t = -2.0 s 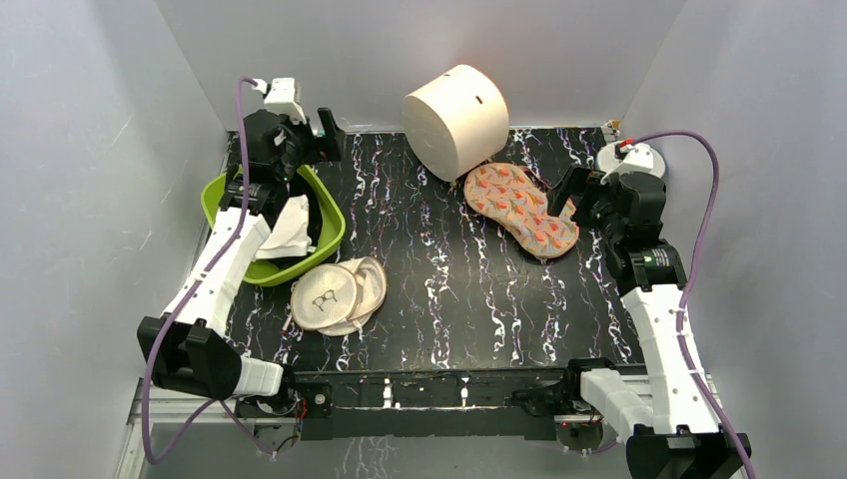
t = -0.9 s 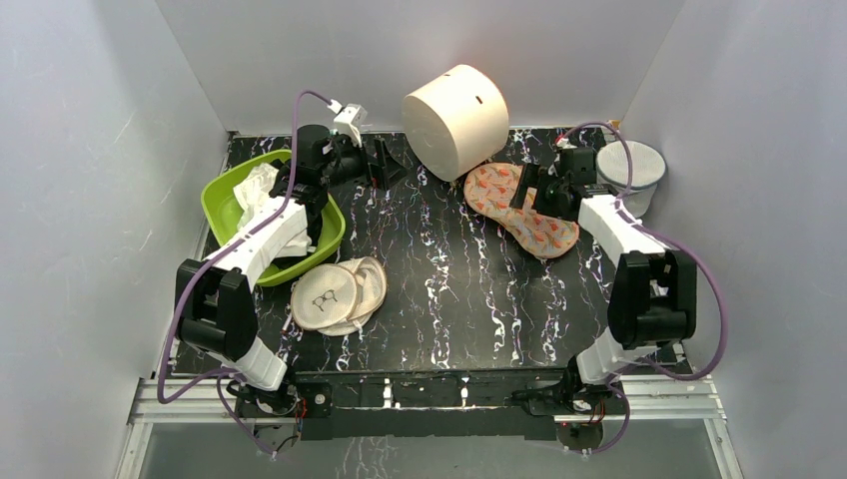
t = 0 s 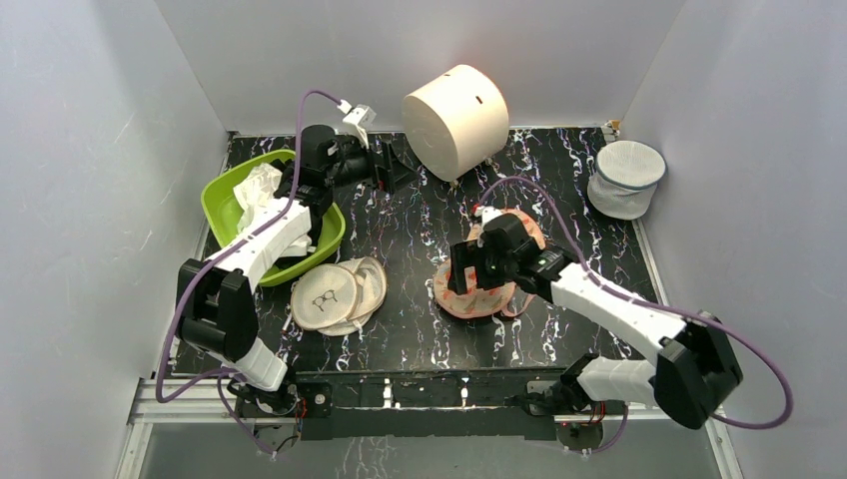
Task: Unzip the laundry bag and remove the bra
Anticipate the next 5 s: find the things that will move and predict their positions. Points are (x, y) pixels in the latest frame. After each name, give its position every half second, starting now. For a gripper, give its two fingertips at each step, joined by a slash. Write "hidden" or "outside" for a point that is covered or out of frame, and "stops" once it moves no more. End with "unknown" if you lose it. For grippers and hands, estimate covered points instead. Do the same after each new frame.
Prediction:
pink patterned laundry bag: (487, 266) (487, 266) (487, 266) (500, 268) (511, 263) (511, 263) (509, 255) (445, 237) (429, 240) (431, 243) (433, 248)
robot's left gripper: (397, 165)/(420, 175) (445, 199)/(467, 223) (416, 192)/(445, 216) (391, 168)/(428, 189) (432, 204)/(452, 234) (469, 261)/(467, 295) (504, 275)/(496, 299) (480, 271)/(480, 272) (445, 274)/(448, 278) (451, 264)/(454, 267) (456, 273)/(458, 275)
robot's right gripper: (449, 286)/(481, 277) (497, 257)/(532, 264) (438, 283)/(470, 283) (473, 289)/(507, 297) (511, 245)/(547, 255) (528, 223)/(567, 232) (544, 230)/(584, 238) (529, 234)/(566, 239) (489, 276)/(516, 281) (466, 290)/(481, 289) (468, 280)/(478, 277)

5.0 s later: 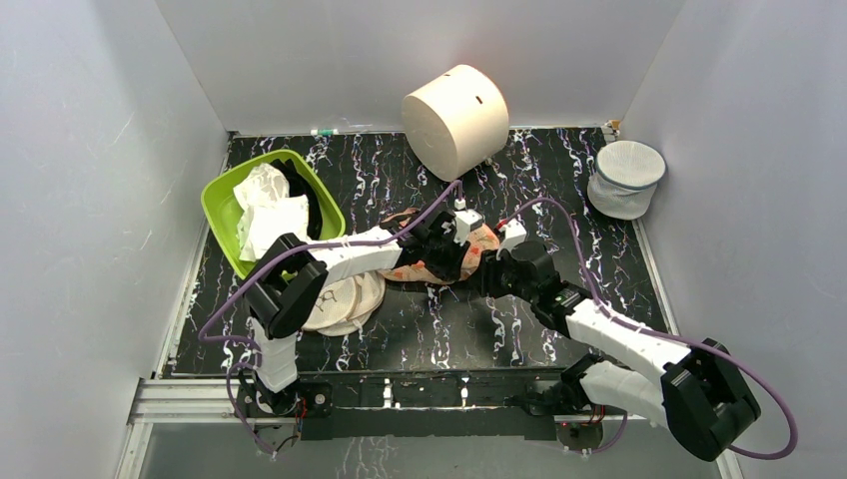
robot's left gripper: (458, 275)/(460, 277) (460, 279)/(461, 280) (462, 273)/(465, 276) (458, 272)/(463, 278) (460, 271)/(476, 293) (471, 276)/(485, 294) (470, 281)/(472, 284) (462, 284)/(462, 284) (465, 286)/(465, 286) (456, 277)/(472, 298) (475, 269)/(491, 285)
robot's right gripper: (469, 278)/(477, 276) (468, 276)/(473, 275) (484, 267)/(484, 267) (505, 269)/(505, 269) (491, 285)/(491, 285) (489, 283)/(489, 283) (489, 286)/(489, 286) (496, 279)/(496, 279) (504, 257)/(504, 257) (501, 253)/(501, 253) (491, 270)/(491, 270)

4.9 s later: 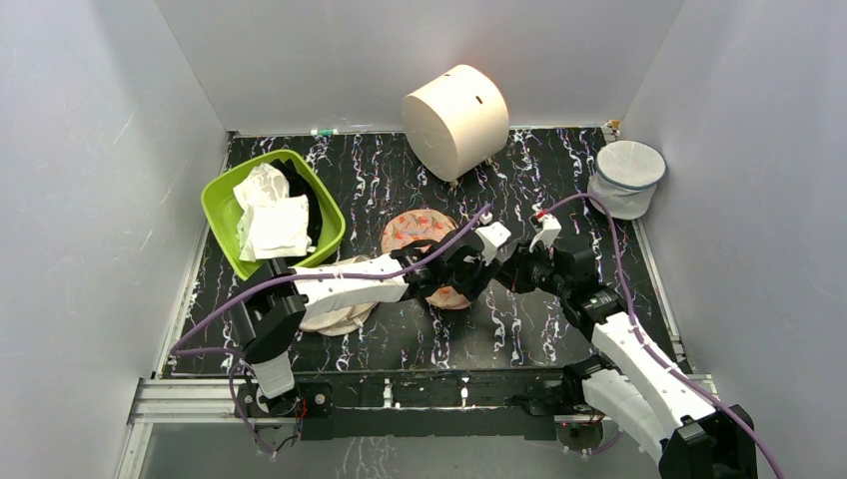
pink patterned laundry bag: (434, 257) (439, 249) (436, 247) (437, 247) (442, 247) (443, 246) (445, 262) (445, 266) (451, 264) (455, 263) (447, 266)
robot's left gripper: (473, 272)/(485, 283) (465, 276)/(466, 277) (462, 267)/(478, 287) (470, 275)/(472, 277) (451, 278)/(451, 278) (444, 291)/(446, 294) (457, 281)/(472, 301) (465, 281)/(473, 290) (457, 284)/(457, 284) (446, 286)/(446, 286) (443, 290)/(448, 295)
robot's right gripper: (491, 272)/(491, 272) (497, 268)/(497, 268) (492, 259)/(492, 259) (487, 267)/(487, 267) (492, 261)/(492, 261) (484, 257)/(484, 257) (480, 278)/(480, 278) (481, 282)/(481, 282) (487, 277)/(487, 277) (502, 261)/(502, 261) (492, 253)/(492, 253)

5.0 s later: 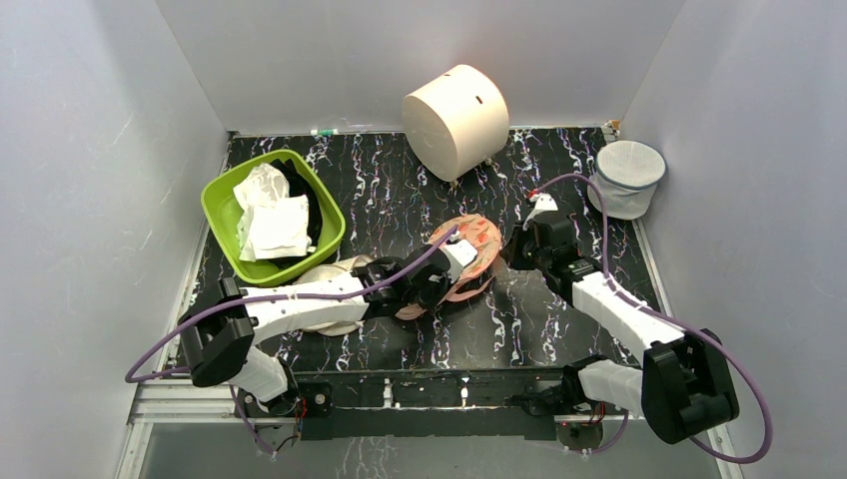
pink patterned laundry bag: (447, 266) (436, 277) (431, 280) (431, 279) (432, 279) (437, 279) (439, 275) (429, 269) (427, 263) (427, 268) (433, 273)
robot's left gripper: (442, 290)/(442, 290) (454, 279)/(466, 291) (467, 272)/(478, 282) (465, 260)/(478, 274) (474, 263)/(475, 264) (467, 270)/(467, 270) (463, 276)/(469, 286) (486, 260)/(503, 283) (482, 269)/(482, 270) (465, 272)/(466, 273) (467, 280)/(468, 281)
robot's right gripper: (502, 252)/(502, 252) (486, 262)/(486, 262) (481, 262)/(481, 262) (484, 264)/(484, 264) (485, 267)/(485, 267) (501, 256)/(501, 256) (511, 251)/(511, 251) (499, 264)/(499, 264) stops

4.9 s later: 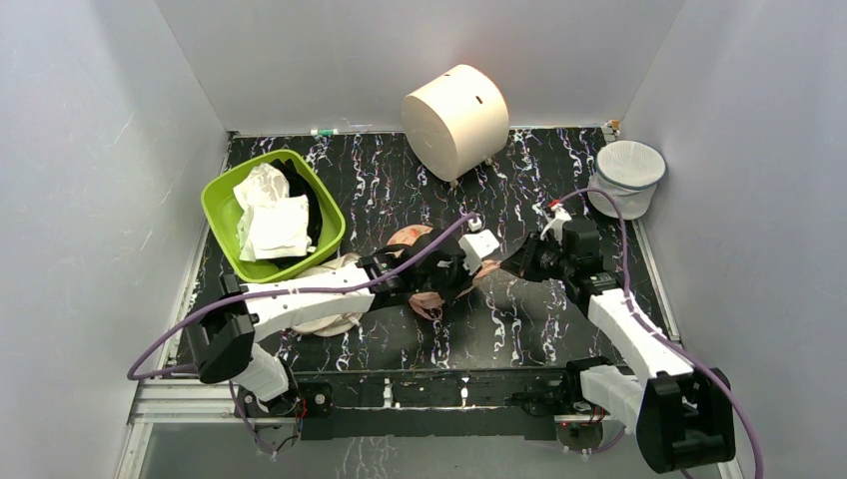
pink patterned laundry bag: (433, 271) (436, 276) (437, 279) (437, 278) (437, 276) (437, 274) (436, 274) (438, 276) (446, 270) (460, 261) (463, 259)
robot's left gripper: (470, 281)/(471, 282) (458, 273)/(479, 304) (409, 188)/(444, 217) (333, 171)/(379, 191) (289, 187)/(339, 204) (284, 193)/(333, 209) (286, 195)/(335, 212) (289, 195)/(337, 211) (309, 199)/(355, 216) (358, 221)/(397, 237) (392, 274)/(425, 278)
robot's right gripper: (502, 264)/(502, 264) (512, 244)/(534, 247) (489, 257)/(515, 258) (414, 272)/(437, 262) (394, 281)/(411, 268) (401, 276)/(409, 269) (403, 277)/(407, 274) (411, 271)/(411, 271) (455, 228)/(455, 228) (496, 223)/(517, 222) (500, 228)/(534, 226)

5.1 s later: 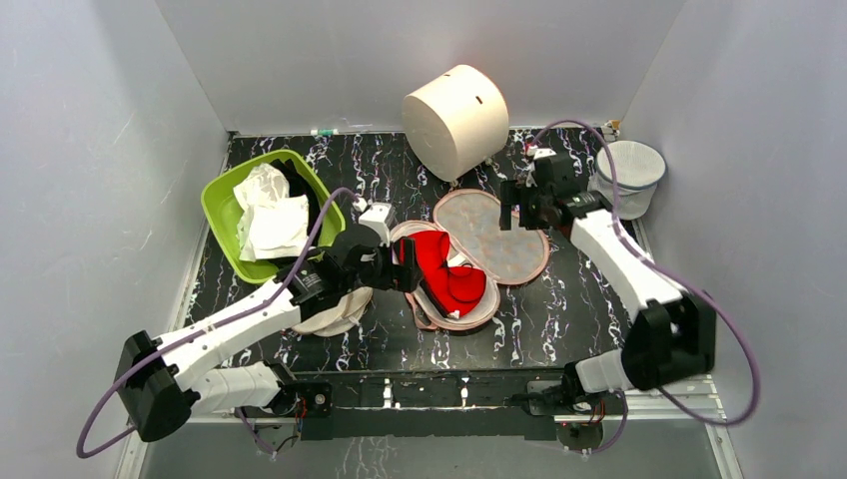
red bra: (439, 273) (439, 273) (440, 272) (441, 271) (438, 262) (397, 214) (349, 197) (295, 206) (278, 214) (270, 217) (269, 217)
robot's left gripper: (386, 265)/(421, 272) (406, 284)/(429, 274) (401, 272)/(416, 264) (404, 265)/(414, 260) (414, 256)/(414, 255) (413, 220)/(413, 220) (361, 171)/(361, 171) (288, 161)/(288, 161) (256, 185)/(256, 185) (243, 195)/(243, 195) (248, 203)/(248, 203)
robot's right gripper: (501, 223)/(535, 221) (491, 253)/(524, 250) (487, 246)/(517, 242) (486, 247)/(516, 242) (486, 247)/(516, 242) (486, 247)/(516, 242) (486, 247)/(516, 242) (485, 248)/(515, 242) (485, 248)/(515, 243) (484, 250)/(514, 245) (483, 253)/(512, 250)

